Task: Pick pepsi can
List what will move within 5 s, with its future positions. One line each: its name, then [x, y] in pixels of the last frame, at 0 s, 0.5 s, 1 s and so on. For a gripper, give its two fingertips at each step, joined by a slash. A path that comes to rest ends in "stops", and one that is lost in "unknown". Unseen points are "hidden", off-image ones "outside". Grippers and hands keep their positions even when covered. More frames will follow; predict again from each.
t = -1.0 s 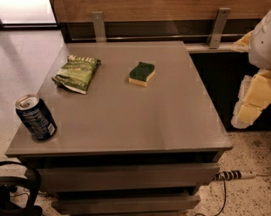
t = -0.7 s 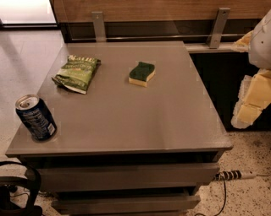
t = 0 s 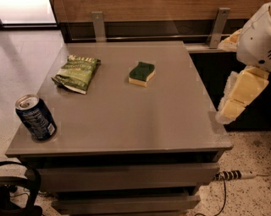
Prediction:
robot gripper: [221, 119]/[220, 46] [189, 125]/[195, 55] [156, 129]/[166, 63] [135, 131]/[145, 65] [127, 130]/[140, 67] [106, 130]/[122, 69] [85, 131]/[101, 71] [68, 135]/[84, 77] [52, 141]/[69, 84] [42, 146]/[60, 87] [33, 146]/[50, 93]

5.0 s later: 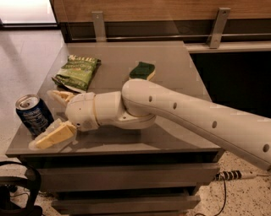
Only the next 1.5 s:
blue Pepsi can: [36, 118] [34, 120] [32, 121] [31, 121]
robot gripper: [33, 146]/[50, 93] [29, 135]/[42, 101] [27, 130]/[38, 104] [26, 130]/[37, 103]

